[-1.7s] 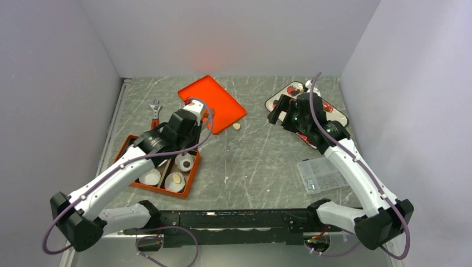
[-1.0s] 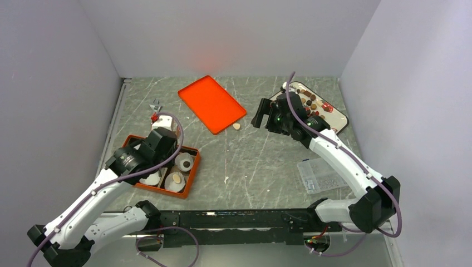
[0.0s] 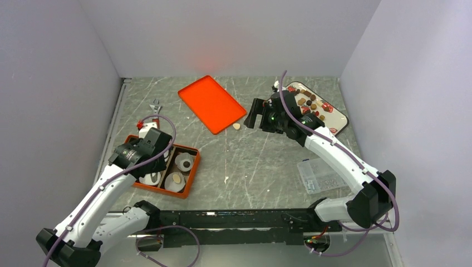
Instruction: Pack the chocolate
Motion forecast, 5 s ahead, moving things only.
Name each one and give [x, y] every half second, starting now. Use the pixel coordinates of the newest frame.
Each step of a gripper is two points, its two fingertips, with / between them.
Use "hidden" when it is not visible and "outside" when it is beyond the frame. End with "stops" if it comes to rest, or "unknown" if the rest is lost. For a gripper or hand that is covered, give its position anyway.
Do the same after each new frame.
metal tongs: [160, 160] [162, 151] [163, 143] [192, 131] [230, 123] [268, 115] [283, 113] [286, 116] [287, 117] [285, 115] [274, 115]
robot's left gripper: [151, 167]/[159, 165] [151, 166]/[160, 164] [156, 157]/[165, 156] [191, 125]/[200, 125] [241, 109]/[249, 112] [277, 115]/[284, 121] [278, 121]/[284, 127] [278, 126]/[283, 132] [279, 127]/[282, 131] [279, 127]/[282, 130] [273, 123]/[276, 126]
robot's right gripper: [245, 122]/[265, 126] [245, 123]/[265, 126] [245, 124]/[265, 127] [264, 114]/[286, 121] [289, 113]/[310, 124] [299, 111]/[321, 123] [300, 113]/[322, 126] [300, 114]/[322, 126] [299, 115]/[322, 127] [297, 115]/[320, 127] [292, 115]/[314, 125]

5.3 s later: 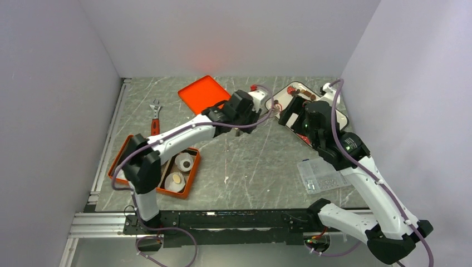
metal tongs: [258, 121] [217, 124] [181, 140] [164, 160] [162, 162] [162, 160] [162, 159] [158, 150] [186, 119] [226, 114] [263, 119]
brown rectangular chocolate: [278, 108] [233, 108] hidden hidden hidden hidden hidden hidden [160, 156] stops
robot's left gripper: [252, 124]/[256, 126] [214, 128]/[218, 130] [179, 146]/[184, 146] [157, 169]/[162, 167] [152, 171]/[157, 169] [157, 166]/[162, 165] [155, 167]/[162, 165] [152, 162]/[160, 160] [177, 124]/[185, 123] [231, 102]/[238, 104] [276, 115]/[282, 119]
robot's right gripper: [282, 112]/[305, 121] [282, 114]/[302, 123] [271, 121]/[290, 129] [269, 122]/[288, 129] [268, 122]/[287, 128] [268, 121]/[287, 128] [267, 122]/[286, 129] [266, 122]/[285, 129] [274, 117]/[293, 125] [298, 112]/[317, 124] [319, 110]/[338, 126]

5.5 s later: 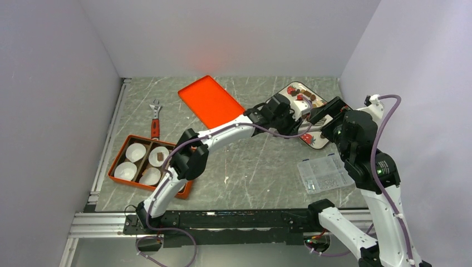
metal tongs: [299, 124] [299, 129] [300, 133] [301, 136] [299, 136] [276, 127] [250, 120] [209, 126] [177, 146] [152, 169] [145, 178]
small brown chocolate: hidden hidden [322, 117] [322, 117] [322, 117] [297, 112] [270, 107] [228, 111] [191, 129] hidden hidden
robot's left gripper: [293, 129]/[297, 134] [294, 134]/[297, 140] [295, 134]/[297, 140] [295, 137]/[297, 142] [293, 139]/[294, 142] [283, 124]/[286, 127] [245, 122]/[249, 124] [207, 130]/[211, 132] [175, 152]/[180, 153] [151, 175]/[157, 175] [144, 186]/[150, 185]
robot's right gripper: [313, 109]/[332, 125] [311, 110]/[331, 125] [308, 110]/[329, 125] [308, 110]/[328, 125] [307, 111]/[327, 125] [303, 108]/[323, 122] [292, 106]/[312, 119] [280, 110]/[300, 120] [273, 115]/[293, 124] [269, 119]/[288, 126] [267, 120]/[286, 127]

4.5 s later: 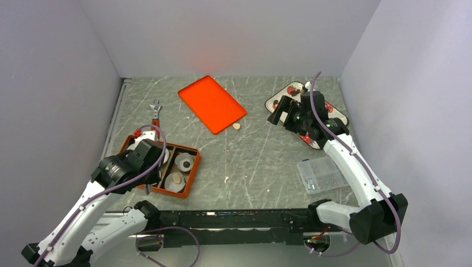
metal tongs: [152, 170] [145, 178] [146, 184] [151, 173] [157, 161] [167, 147] [213, 114] [256, 103] [283, 109] [288, 112] [290, 113]
robot's left gripper: [151, 175]/[157, 175] [144, 186]/[150, 185] [144, 192]/[150, 192] [143, 193]/[151, 192] [142, 186]/[150, 184] [165, 154]/[173, 154] [210, 113]/[218, 115] [254, 105]/[260, 108] [276, 115]/[282, 119] [279, 118]/[285, 121] [280, 120]/[286, 124]
robot's right gripper: [269, 119]/[288, 127] [267, 120]/[286, 127] [267, 121]/[286, 129] [266, 122]/[285, 129] [266, 121]/[285, 128] [269, 118]/[288, 125] [285, 108]/[304, 119] [298, 106]/[317, 120] [304, 108]/[324, 123] [306, 112]/[326, 126] [306, 113]/[326, 127]

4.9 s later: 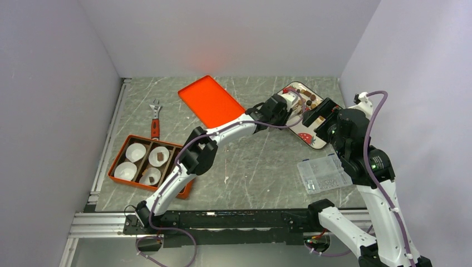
metal tongs: [291, 113] [290, 114] [286, 112] [279, 109] [256, 108] [234, 108] [203, 120] [172, 138] [151, 150] [141, 152] [140, 154]
cream square chocolate: [303, 101] [303, 101] [299, 99] [293, 96] [271, 94] [249, 92] hidden hidden hidden hidden hidden
robot's left gripper: [280, 120]/[286, 124] [280, 122]/[285, 125] [276, 122]/[280, 125] [276, 115]/[280, 117] [264, 116]/[268, 118] [233, 109]/[237, 110] [199, 121]/[204, 122] [167, 145]/[173, 144] [147, 158]/[153, 156] [134, 162]/[140, 160] [136, 164]/[143, 161]
robot's right gripper: [306, 113]/[326, 127] [304, 113]/[324, 127] [303, 114]/[323, 127] [302, 114]/[322, 127] [295, 114]/[316, 126] [287, 113]/[308, 124] [278, 115]/[297, 125] [269, 119]/[288, 128] [263, 124]/[282, 131] [261, 128]/[280, 134] [260, 129]/[279, 135]

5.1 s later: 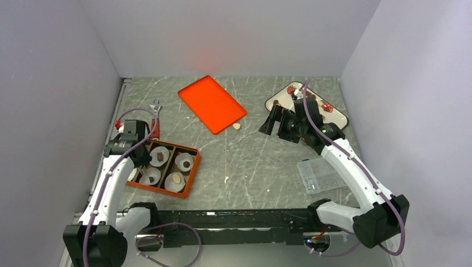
metal tongs: [140, 154] [136, 147] [133, 140] [164, 127] [197, 114] [203, 113] [208, 111] [233, 112] [260, 115] [265, 116] [268, 118]
strawberry-print tray: [307, 115] [307, 115] [307, 115] [307, 115] [306, 115] [297, 121] [287, 127] stops
robot's left gripper: [136, 165]/[143, 162] [133, 162]/[143, 158] [133, 147]/[143, 143] [165, 121]/[174, 120] [191, 118]/[200, 119] [193, 117]/[202, 118] [201, 116]/[210, 118] [225, 115]/[234, 118] [253, 121]/[262, 126] [258, 118]/[266, 124] [258, 122]/[265, 127]
robot's right gripper: [260, 129]/[279, 135] [259, 130]/[278, 135] [263, 127]/[282, 133] [281, 116]/[300, 127] [294, 122]/[294, 123] [286, 124]/[287, 124] [266, 135]/[266, 135] [285, 109]/[292, 113] [299, 105]/[315, 114] stops

